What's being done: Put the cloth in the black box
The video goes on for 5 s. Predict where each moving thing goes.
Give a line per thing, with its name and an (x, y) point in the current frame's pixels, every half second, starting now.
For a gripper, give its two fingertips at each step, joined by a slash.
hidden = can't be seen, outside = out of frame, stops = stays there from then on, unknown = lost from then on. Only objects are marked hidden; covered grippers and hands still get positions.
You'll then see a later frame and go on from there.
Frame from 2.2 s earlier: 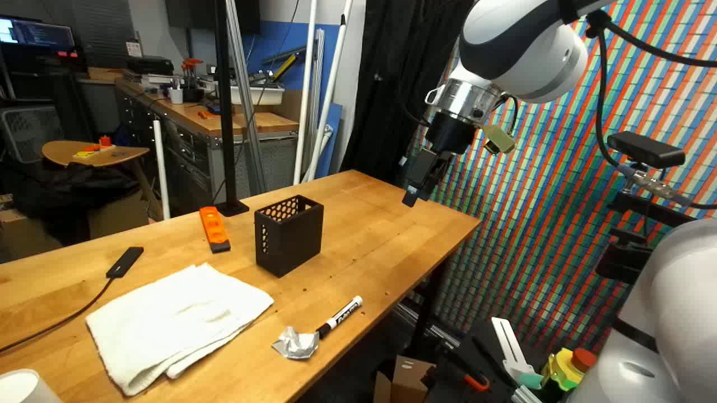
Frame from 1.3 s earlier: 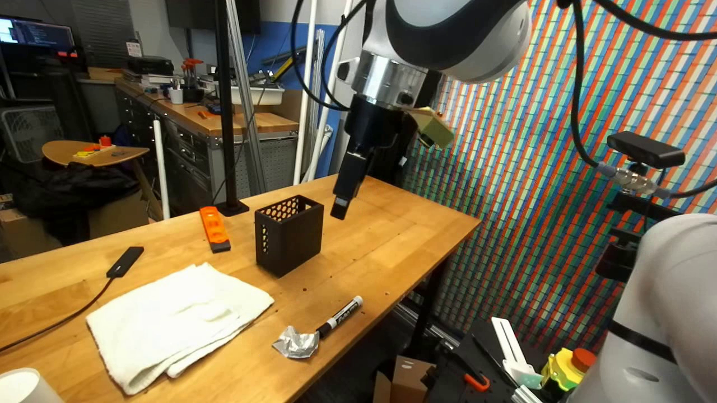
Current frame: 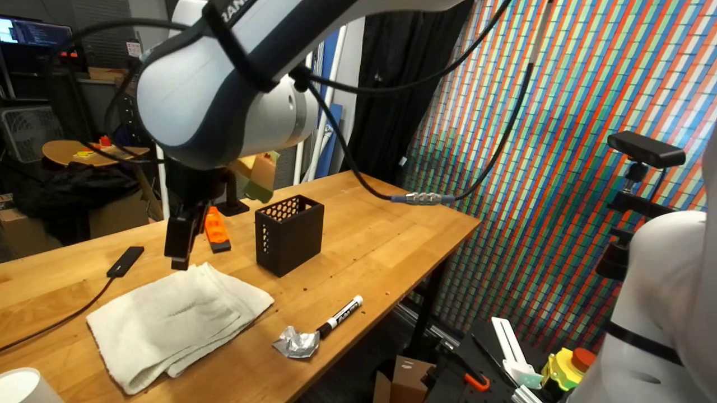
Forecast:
white cloth: (175, 324) (175, 324) (195, 319) (217, 314) (227, 280) (256, 212) (284, 185) (294, 201) (297, 207) (292, 209) (290, 218)
gripper: (196, 232)/(182, 266) (195, 286)/(181, 320) (201, 312)/(189, 340) (224, 307)/(220, 313) (234, 272)/(231, 276) (257, 190)/(253, 193) (296, 159)/(292, 160) (299, 193)/(296, 195) (298, 198)/(294, 200) (295, 225)/(291, 227) (296, 238)/(292, 240)

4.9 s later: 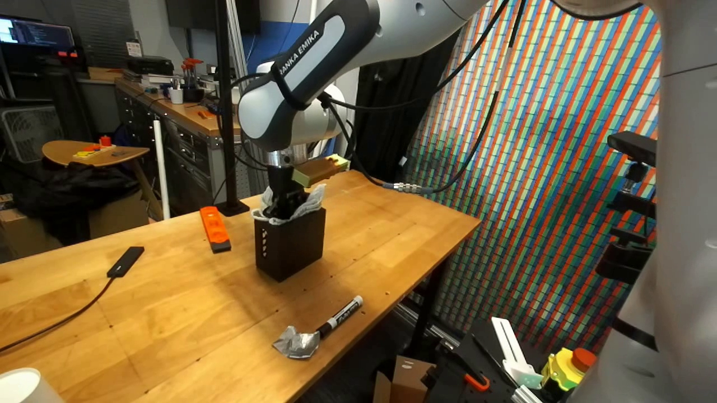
gripper: (295, 238)/(292, 240) (305, 220)/(297, 225) (319, 180)/(301, 187) (313, 191)/(311, 192) (297, 195)/(297, 195) (289, 206)/(289, 206) (290, 218)/(289, 218) (291, 234)/(291, 234) (292, 232)/(292, 232) (306, 185)/(306, 185) (320, 181)/(320, 181)

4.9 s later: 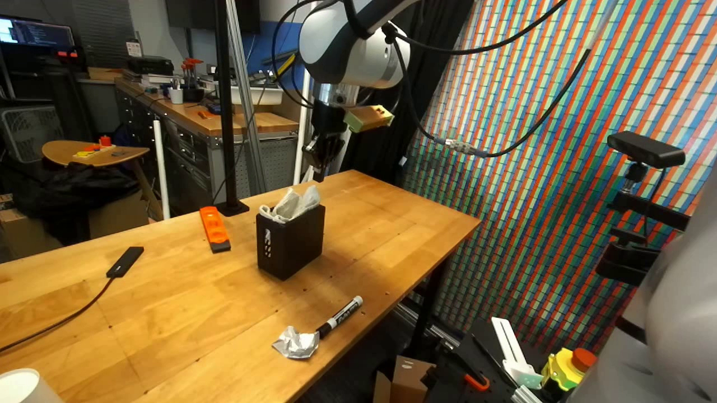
white cloth: (290, 218) (290, 218) (290, 219) (290, 220) (290, 223) (290, 229) (290, 236) stops
gripper: (319, 180)/(319, 180) (319, 189)/(319, 190) (312, 190)/(312, 190) (306, 203)/(306, 204) (302, 213)/(301, 213) (298, 230)/(297, 230) (295, 243)/(294, 243) (292, 250)/(292, 250) (295, 224)/(295, 225) (297, 208)/(296, 209) (293, 209)/(293, 209)

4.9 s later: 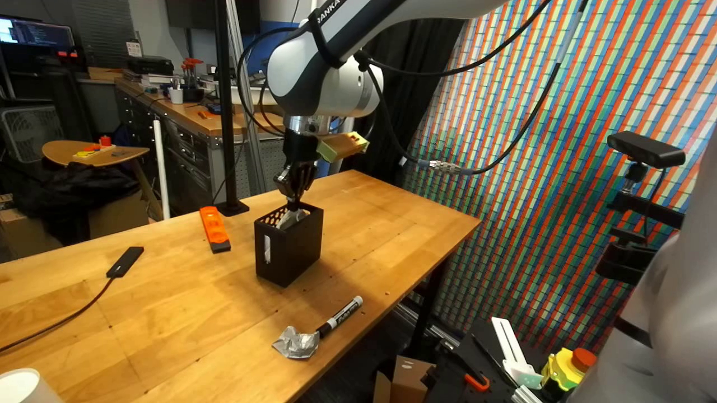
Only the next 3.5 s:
gripper: (293, 209)/(293, 209) (290, 219)/(290, 219) (285, 232)/(285, 233) (280, 246)/(280, 246) (276, 242)/(276, 243) (282, 207)/(282, 207) (289, 178)/(283, 180) (292, 178)/(284, 181)

